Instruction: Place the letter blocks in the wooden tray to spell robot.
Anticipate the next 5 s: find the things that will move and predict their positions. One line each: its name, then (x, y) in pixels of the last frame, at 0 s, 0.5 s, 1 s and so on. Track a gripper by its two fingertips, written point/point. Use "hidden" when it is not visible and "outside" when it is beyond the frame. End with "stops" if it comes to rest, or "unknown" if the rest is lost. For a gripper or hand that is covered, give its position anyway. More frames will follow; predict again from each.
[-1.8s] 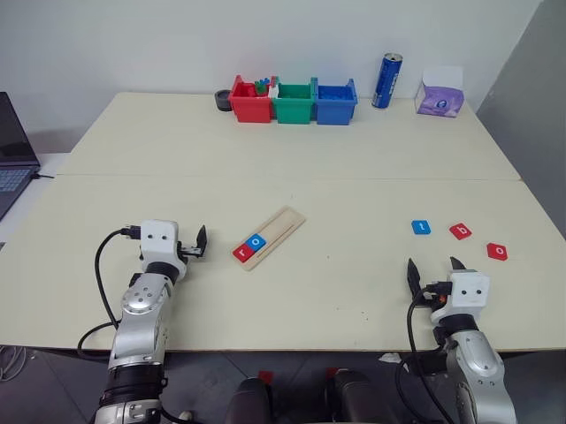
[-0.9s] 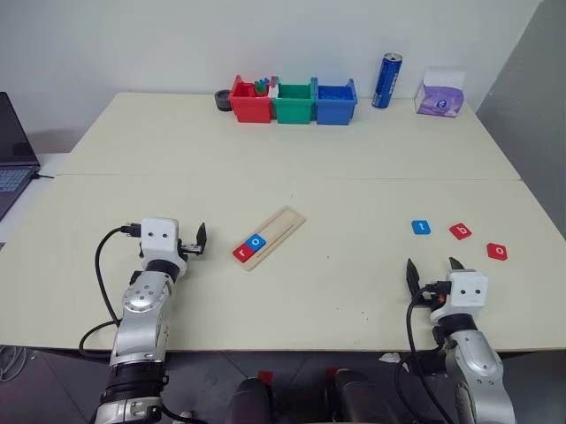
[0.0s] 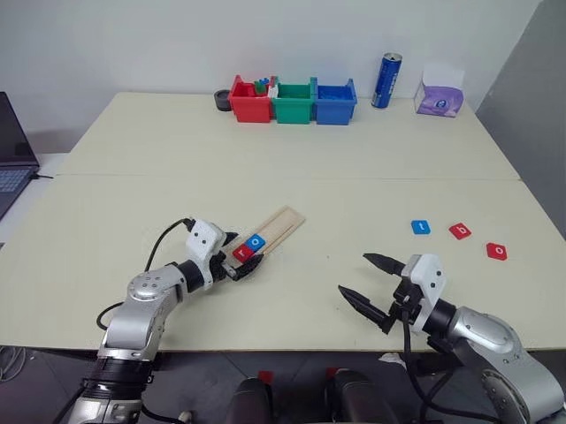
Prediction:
wooden tray: (269, 238) (269, 238) (271, 237) (274, 238) (275, 240) (274, 241) (275, 242) (276, 243) (277, 243) stops
red letter r block: (243, 253) (243, 253) (247, 254) (248, 254) (248, 255) (248, 257) (250, 259) stops
blue letter o block: (256, 242) (256, 242) (258, 243) (260, 244) (260, 245) (261, 247) (262, 248) stops
left gripper: (239, 234)/(264, 254) (242, 239)/(267, 258) (246, 241)/(267, 258) (247, 241)/(262, 255) (242, 240)/(262, 257) (241, 241)/(265, 260) (243, 243)/(268, 262) (246, 245)/(272, 265) (249, 247)/(275, 268) (250, 248)/(267, 262) (244, 243)/(266, 261)
right gripper: (338, 285)/(363, 254) (330, 303)/(350, 263) (330, 299)/(348, 257) (329, 296)/(347, 253) (327, 292)/(346, 249) (326, 291)/(344, 248) (325, 293)/(344, 251) (324, 296)/(343, 253) stops

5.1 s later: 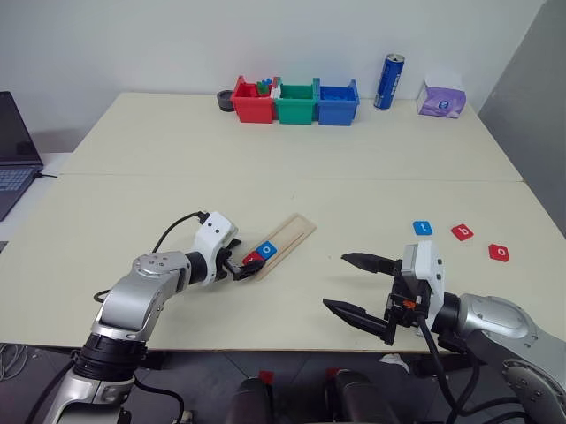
wooden tray: (279, 246) (279, 246) (279, 246) (279, 246) (279, 246) (292, 257) (311, 266) (316, 267) (322, 268) stops
red letter r block: (253, 261) (253, 261) (253, 261) (253, 261) (253, 261) (261, 265) (275, 265) (280, 264) (286, 263) stops
blue letter o block: (265, 250) (265, 250) (265, 250) (265, 250) (265, 250) (277, 259) (292, 263) (298, 264) (304, 264) stops
left gripper: (242, 242)/(266, 261) (241, 244)/(265, 261) (249, 248)/(273, 269) (251, 249)/(276, 271) (250, 249)/(274, 268) (264, 251)/(277, 278) (284, 250)/(286, 283) (290, 247)/(291, 282) (297, 244)/(296, 280) (278, 241)/(278, 278) (278, 239)/(282, 279)
right gripper: (322, 299)/(341, 256) (322, 301)/(340, 258) (323, 308)/(340, 262) (323, 310)/(341, 265) (321, 311)/(340, 265) (328, 302)/(351, 261) (335, 312)/(357, 272) (335, 315)/(357, 274) (336, 318)/(357, 276) (337, 310)/(359, 269) (380, 268)/(411, 246)

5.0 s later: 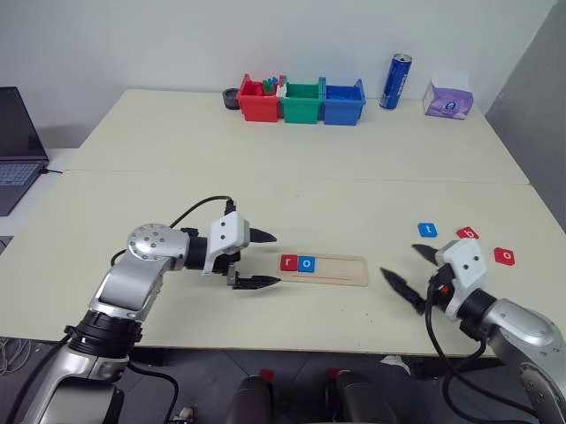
red letter b block: (466, 234) (463, 232) (465, 232) (467, 231) (460, 237) (415, 267) (400, 273) (398, 273) (398, 273) (397, 273) (382, 274)
left gripper: (278, 239)/(282, 279) (310, 223)/(319, 261) (324, 219)/(336, 258) (339, 215)/(353, 254) (341, 217)/(355, 256) (323, 230)/(334, 268) (321, 234)/(330, 273) (316, 236)/(325, 275) (316, 236)/(325, 276) (317, 236)/(326, 277) (310, 239)/(317, 279)
right gripper: (380, 268)/(411, 246) (432, 238)/(473, 227) (443, 236)/(474, 227) (454, 235)/(475, 228) (452, 240)/(467, 234) (407, 270)/(424, 267) (389, 273)/(411, 271) (376, 245)/(410, 236) (383, 271)/(402, 246) (388, 284)/(395, 261) (375, 282)/(379, 264)

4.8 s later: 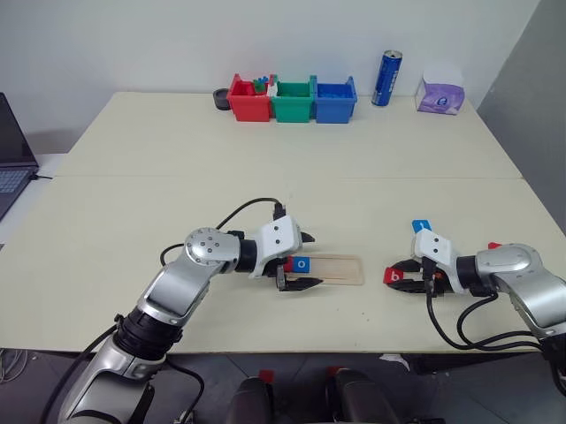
red letter b block: (394, 276) (364, 269) (335, 262) (321, 263) (320, 264) (319, 264) (318, 264) (318, 264) (317, 264) (314, 264) (312, 264)
left gripper: (316, 240)/(324, 281) (301, 237)/(308, 277) (287, 234)/(292, 274) (282, 233)/(287, 272) (282, 233)/(288, 272) (280, 234)/(286, 273) (272, 232)/(278, 271) (286, 227)/(294, 266) (306, 221)/(316, 261) (348, 220)/(358, 263) (358, 220)/(367, 263)
right gripper: (386, 284)/(390, 267) (358, 277)/(361, 260) (330, 270)/(333, 253) (314, 270)/(318, 245) (322, 268)/(327, 242) (330, 264)/(333, 257) (327, 265)/(330, 262) (350, 250)/(357, 242) (378, 231)/(393, 216) (454, 242)/(482, 242) (479, 244)/(510, 245)

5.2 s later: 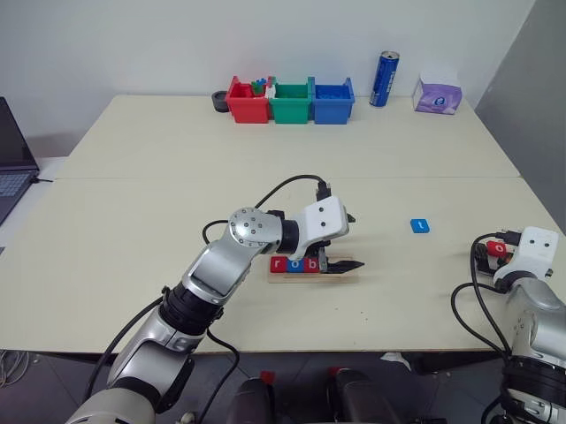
red letter o block: (496, 249) (490, 253) (404, 269) (392, 273) (391, 274) (391, 275) (390, 277) (350, 268) (332, 261) stops
left gripper: (356, 221)/(365, 263) (341, 223)/(348, 265) (310, 230)/(317, 271) (308, 233)/(313, 274) (307, 234)/(313, 276) (309, 236)/(315, 277) (307, 237)/(314, 279) (281, 235)/(285, 274) stops
right gripper: (479, 244)/(510, 246) (479, 254)/(501, 253) (395, 271)/(415, 268) (380, 268)/(405, 266) (372, 250)/(407, 243) (378, 284)/(391, 254) (383, 287)/(387, 265) (344, 277)/(346, 258) (326, 272)/(328, 248) (323, 277)/(325, 244) (334, 268)/(336, 245)

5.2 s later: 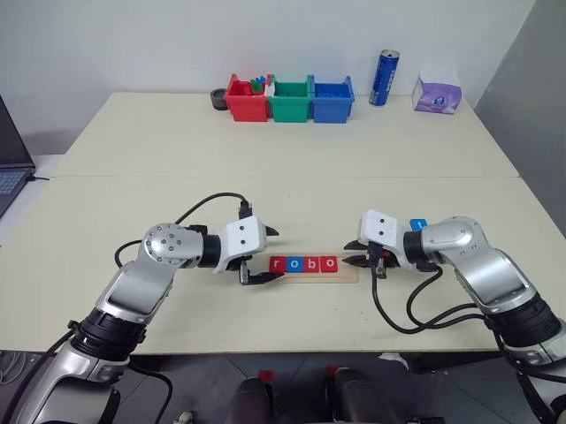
blue letter t block: (420, 226) (420, 226) (420, 226) (420, 226) hidden (419, 233) (415, 250) (397, 274) (392, 274) stops
left gripper: (279, 234)/(285, 274) (280, 234)/(287, 274) (279, 234)/(287, 274) (299, 222)/(309, 261) (331, 206)/(346, 244) (333, 211)/(348, 248) (322, 218)/(335, 255) (319, 225)/(330, 263) stops
right gripper: (341, 261)/(343, 247) (342, 263)/(345, 260) (335, 265)/(337, 261) (357, 251)/(367, 243) (398, 232)/(418, 221) (410, 236)/(431, 231) (406, 252)/(426, 248) (388, 270)/(409, 267) (380, 244)/(412, 241) (375, 247)/(407, 228) (377, 291)/(389, 258)

